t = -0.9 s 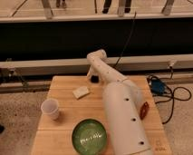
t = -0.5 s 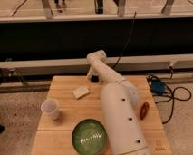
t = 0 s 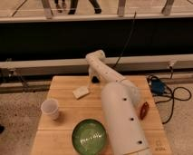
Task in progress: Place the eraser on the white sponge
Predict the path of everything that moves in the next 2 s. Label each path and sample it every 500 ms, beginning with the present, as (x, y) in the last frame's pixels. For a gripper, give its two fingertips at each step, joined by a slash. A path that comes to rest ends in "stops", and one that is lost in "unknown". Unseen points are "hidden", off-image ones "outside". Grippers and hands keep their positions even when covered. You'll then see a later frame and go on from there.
black eraser: (95, 79) (93, 81) (88, 85) (83, 89) (82, 91)
robot's right gripper: (95, 79)/(90, 79) (92, 80)/(91, 80) (88, 85)/(87, 85) (82, 90)/(79, 90) (85, 90)/(72, 92)

